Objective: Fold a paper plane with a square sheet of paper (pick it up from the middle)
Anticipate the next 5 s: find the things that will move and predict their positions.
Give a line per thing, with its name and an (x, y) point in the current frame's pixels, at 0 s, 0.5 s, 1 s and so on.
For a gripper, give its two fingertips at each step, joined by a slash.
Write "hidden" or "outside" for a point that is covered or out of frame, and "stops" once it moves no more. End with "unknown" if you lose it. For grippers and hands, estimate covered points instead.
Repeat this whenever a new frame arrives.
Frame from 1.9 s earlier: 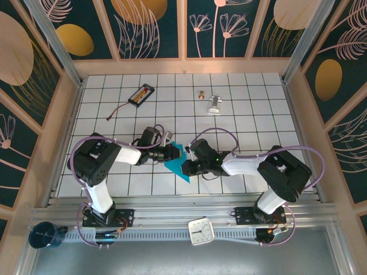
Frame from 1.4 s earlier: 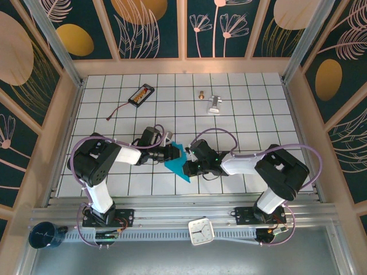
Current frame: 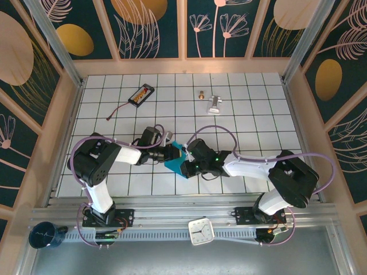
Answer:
robot's right gripper: (182, 170)/(183, 170) (187, 170)/(189, 170) (180, 174)/(181, 174) (184, 175)/(184, 175) (186, 176)/(186, 176) (186, 180)/(186, 180) (189, 186)/(189, 186) (180, 170)/(180, 170) (184, 172)/(184, 172) (191, 184)/(191, 184) (181, 174)/(181, 174)

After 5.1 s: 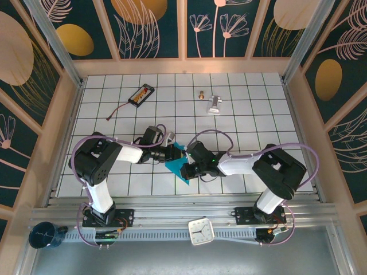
blue folded paper: (178, 162) (178, 163) (179, 163) (179, 163) (180, 162) (181, 163) (182, 164) (182, 164) (183, 163) (184, 163) (205, 132)
robot's left gripper: (180, 157)/(182, 156) (180, 156)/(182, 155) (182, 162)/(182, 162) (183, 166)/(183, 166) (182, 158)/(182, 158) (181, 148)/(181, 148) (171, 133)/(174, 132) (171, 151)/(175, 149) (170, 157)/(174, 155) (170, 157)/(174, 155) (157, 131)/(161, 128)
robot's right gripper: (182, 174)/(182, 174) (183, 175)/(183, 175) (183, 175)/(183, 175) (184, 175)/(184, 175) (184, 175)/(184, 175) (184, 175)/(184, 175) (185, 176)/(185, 176) (194, 166)/(198, 166) (190, 167)/(194, 168) (188, 165)/(188, 165) (207, 131)/(207, 131)

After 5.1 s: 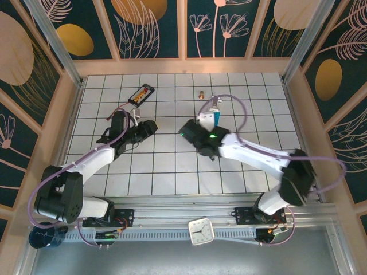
blue folded paper: (210, 125) (194, 153) (188, 152) (183, 152) (185, 151) (188, 150) (190, 150) (189, 150) (188, 152) stops
robot's left gripper: (152, 129)/(157, 126) (139, 133)/(145, 129) (148, 142)/(153, 138) (183, 159)/(184, 158) (181, 159)/(181, 158) (186, 157)/(186, 157) (186, 157)/(187, 157) (183, 156)/(187, 157) (180, 161)/(187, 166) (182, 157)/(190, 164) (183, 157)/(190, 163)
robot's right gripper: (208, 133)/(208, 133) (188, 157)/(188, 157) (173, 157)/(179, 156) (198, 149)/(203, 150) (203, 147)/(208, 148) (203, 151)/(208, 153) (199, 152)/(202, 153) (200, 152)/(200, 152) (196, 153)/(196, 153) stops

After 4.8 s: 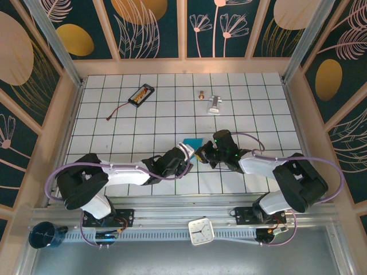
blue folded paper: (189, 154) (189, 154) (188, 154) (190, 158) (190, 161) (188, 161) (186, 162) (183, 163) (180, 163) (181, 161) (190, 155)
robot's left gripper: (182, 156)/(190, 163) (184, 158)/(189, 161) (187, 158)/(188, 159) (189, 163)/(189, 163) (189, 164)/(189, 164) (185, 165)/(185, 165) (183, 168)/(183, 168) (182, 168)/(182, 168) (176, 167)/(176, 167) (179, 165)/(179, 165) (187, 156)/(187, 156)
robot's right gripper: (195, 155)/(195, 155) (195, 155)/(195, 155) (195, 155)/(195, 155) (203, 147)/(205, 150) (206, 144)/(209, 146) (205, 147)/(208, 149) (200, 148)/(203, 149) (192, 152)/(195, 153) (194, 150)/(198, 151) (192, 150)/(197, 151) (206, 142)/(213, 145)

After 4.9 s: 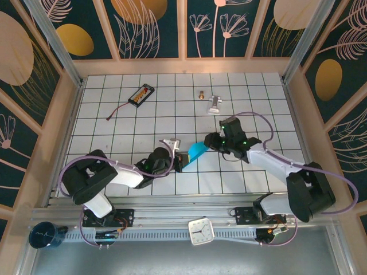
blue folded paper: (192, 155) (183, 155) (184, 156) (185, 157) (185, 156) (185, 157) (185, 158) stops
robot's left gripper: (189, 156)/(189, 156) (183, 157)/(183, 157) (183, 160)/(183, 160) (183, 162)/(184, 163) (181, 161)/(185, 164) (181, 161)/(183, 163) (184, 163)/(184, 163) stops
robot's right gripper: (206, 142)/(211, 144) (199, 146)/(207, 154) (195, 147)/(200, 153) (197, 149)/(197, 149) (197, 148)/(197, 148) (197, 148)/(197, 148) (197, 148)/(198, 150) (198, 143)/(201, 147) (200, 143)/(204, 146) (197, 146)/(199, 148) (188, 153)/(189, 153)

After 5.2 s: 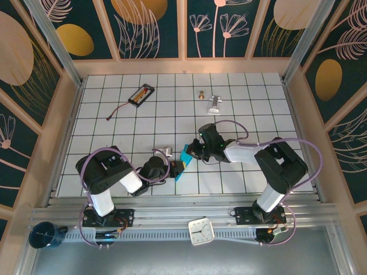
robot's left gripper: (185, 164)/(185, 164) (186, 164)/(186, 164) (186, 164)/(186, 164) (185, 164)/(187, 164) (177, 165)/(183, 165) (178, 169)/(183, 169) (179, 166)/(183, 166) (181, 168)/(182, 168) (181, 170)/(181, 170) (179, 170)/(182, 170) (183, 164)/(184, 164)

